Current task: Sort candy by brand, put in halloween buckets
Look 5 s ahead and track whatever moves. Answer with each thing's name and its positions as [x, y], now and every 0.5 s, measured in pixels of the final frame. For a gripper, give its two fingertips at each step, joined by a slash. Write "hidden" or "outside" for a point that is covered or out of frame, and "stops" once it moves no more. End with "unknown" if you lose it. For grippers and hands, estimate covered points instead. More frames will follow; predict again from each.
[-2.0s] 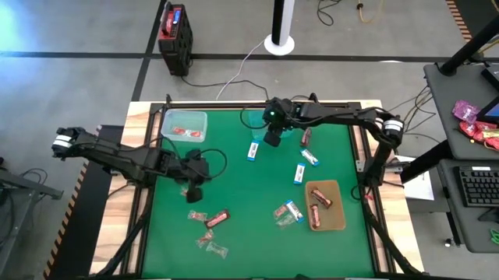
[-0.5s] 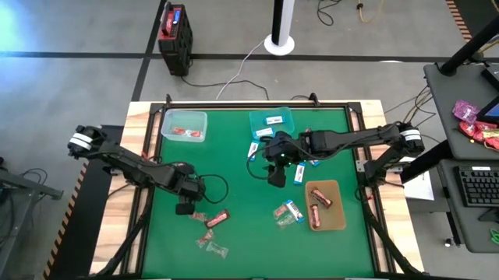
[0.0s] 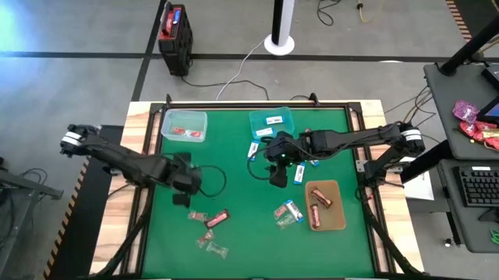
brown chocolate bar: hidden [180, 173] [180, 173] [180, 173] [180, 173] [180, 173] [180, 173] [180, 173] [220, 167] [235, 174] [238, 173]
robot's left gripper: [192, 178]/[192, 178] [190, 126]/[190, 126] [184, 124]/[184, 124] [180, 121]/[184, 126] [187, 153]/[192, 157] [180, 167]/[186, 170] [178, 165]/[183, 168] [183, 167]/[184, 167] [222, 167]/[222, 167] [236, 173]/[236, 173] [242, 170]/[242, 170]
robot's right gripper: [266, 168]/[267, 158] [265, 168]/[267, 158] [265, 169]/[267, 159] [265, 170]/[267, 160] [276, 172]/[277, 162] [275, 174]/[276, 164] [274, 174]/[275, 164] [274, 174]/[275, 164] [258, 183]/[259, 172] [245, 184]/[246, 173] [241, 177]/[243, 166]

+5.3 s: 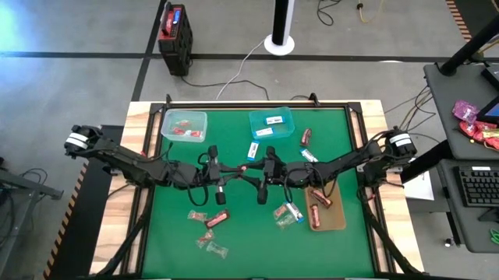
brown chocolate bar: [239, 173] [243, 177] hidden hidden [320, 204] stops
robot's left gripper: [243, 170]/[243, 170] [241, 168]/[241, 168] [227, 171]/[227, 171] [221, 175]/[221, 175] [221, 186]/[221, 186] [225, 187]/[225, 187] [226, 185]/[226, 185] [225, 185]/[225, 185] [228, 184]/[228, 184] [228, 183]/[228, 183] [227, 193]/[226, 194]
robot's right gripper: [241, 175]/[243, 165] [244, 171]/[244, 170] [303, 183]/[304, 182] [321, 192]/[326, 185] [285, 208]/[284, 199] [285, 214]/[283, 205] [279, 210]/[278, 206] [277, 208]/[277, 207] [271, 213]/[267, 206] [264, 205]/[264, 205] [247, 198]/[247, 198]

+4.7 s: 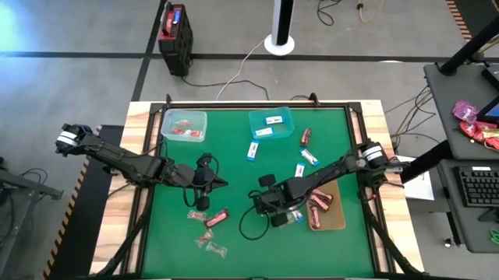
clear-wrapped red candy: hidden hidden [232, 189] [232, 189] [232, 190] hidden hidden hidden hidden [186, 127] [186, 127]
robot's left gripper: [227, 184]/[227, 184] [225, 189]/[225, 194] [228, 182]/[226, 193] [235, 187]/[234, 195] [237, 191]/[237, 191] [218, 152]/[218, 152] [185, 120]/[185, 120] [184, 119]/[186, 120] [191, 128]/[194, 131] [205, 194]/[205, 200] [210, 210]/[210, 215]
robot's right gripper: [264, 203]/[263, 203] [238, 192]/[238, 192] [234, 190]/[234, 190] [233, 190]/[233, 190] [234, 192]/[233, 190] [237, 180]/[239, 171] [237, 177]/[239, 168] [237, 177]/[240, 169] [240, 184]/[242, 175] [248, 192]/[250, 184] [249, 194]/[250, 185]

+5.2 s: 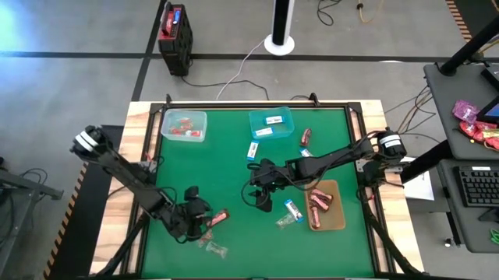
brown chocolate bar: [217, 219] [217, 218] [218, 215] [223, 206] [229, 201] [233, 199] [243, 194] hidden hidden [328, 201] [329, 201]
robot's left gripper: [212, 211]/[213, 217] [216, 215]/[217, 220] [216, 216]/[216, 217] [223, 205]/[223, 205] [227, 201]/[227, 201] [228, 201]/[228, 202] [224, 193]/[225, 202] [219, 182]/[220, 191] [207, 185]/[208, 194] [207, 184]/[207, 193] [211, 178]/[211, 187]
robot's right gripper: [249, 194]/[250, 185] [249, 194]/[250, 185] [249, 194]/[250, 185] [239, 201]/[239, 191] [238, 202]/[238, 194] [238, 197]/[238, 197] [257, 192]/[257, 191] [312, 190]/[312, 190] [332, 194]/[332, 193] [309, 196]/[314, 190] [281, 203]/[285, 197]

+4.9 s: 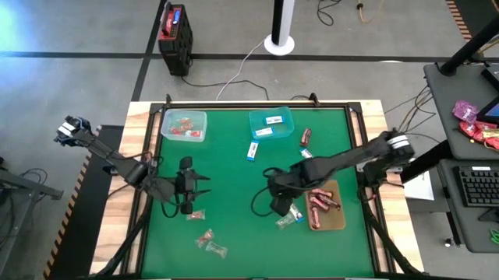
blue and white candy pack: [294, 211] [294, 211] [294, 211] [294, 211] [294, 211] [295, 211] [273, 200] hidden hidden hidden hidden
robot's left gripper: [211, 180]/[211, 189] [214, 167]/[214, 176] [220, 152]/[221, 161] [221, 153]/[221, 162] [224, 156]/[225, 164] [226, 156]/[227, 165] [223, 159]/[223, 167] [212, 178]/[210, 187] [203, 200]/[202, 208] stops
robot's right gripper: [281, 201]/[285, 195] [282, 209]/[288, 202] [273, 202]/[278, 194] [287, 209]/[291, 200] [287, 209]/[290, 200] [286, 207]/[287, 206] [266, 195]/[266, 195] [255, 168]/[255, 168] [258, 134]/[259, 134] [262, 108]/[262, 108] [269, 101]/[270, 101]

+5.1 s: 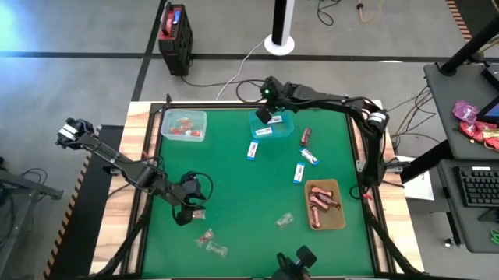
clear-wrapped red candy: [196, 215] [196, 215] [196, 215] [196, 214] [200, 205] [205, 192] hidden hidden hidden [187, 128] [187, 128]
robot's left gripper: [206, 200]/[205, 208] [200, 210]/[200, 218] [197, 217]/[196, 225] [199, 212]/[200, 219] [201, 217]/[201, 217] [205, 169]/[205, 169] [187, 125]/[187, 125] [185, 125]/[187, 127] [195, 132]/[198, 136] [218, 171]/[217, 177] [220, 175]/[220, 182]
robot's right gripper: [269, 104]/[269, 103] [273, 112]/[278, 107] [265, 130]/[270, 123] [261, 143]/[266, 135] [261, 146]/[265, 138] [260, 150]/[265, 142] [262, 154]/[266, 147] [261, 157]/[266, 149] [266, 182]/[267, 174] [283, 206]/[282, 197] [283, 219]/[281, 211]

